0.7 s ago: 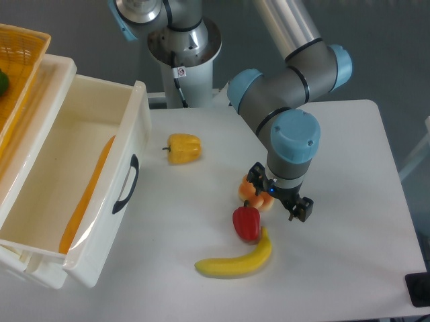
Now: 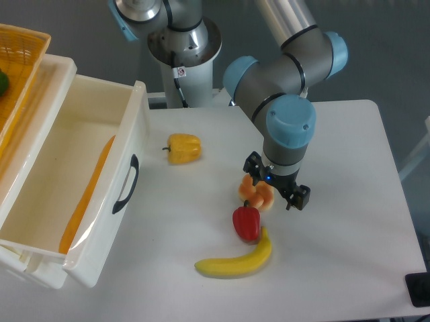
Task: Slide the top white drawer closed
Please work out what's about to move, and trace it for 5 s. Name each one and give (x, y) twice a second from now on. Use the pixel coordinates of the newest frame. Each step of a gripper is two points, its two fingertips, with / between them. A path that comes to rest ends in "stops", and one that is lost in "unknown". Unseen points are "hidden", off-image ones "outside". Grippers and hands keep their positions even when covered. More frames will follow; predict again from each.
white drawer with black handle: (78, 177) (78, 177) (78, 177) (78, 177) (78, 177) (75, 178) (68, 176) (55, 173) (42, 170) (30, 167) (21, 166)
gripper: (287, 205)/(256, 183) (278, 195)/(244, 179) (248, 197)/(236, 193) (199, 195)/(199, 195) (168, 189)/(168, 189) (141, 187)/(141, 187) (132, 186)/(132, 186) (117, 183)/(117, 183) (99, 174)/(99, 174) (87, 167)/(87, 167) (76, 166)/(76, 166)

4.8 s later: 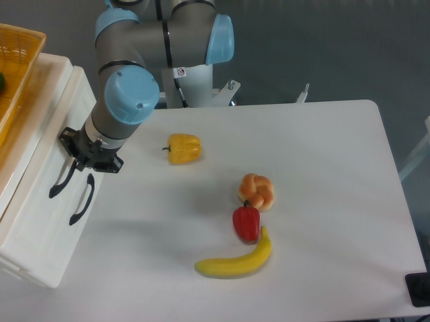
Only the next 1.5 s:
gripper: (79, 166)/(79, 166) (74, 167)/(74, 167) (84, 172)/(76, 167) (160, 187)/(119, 170)

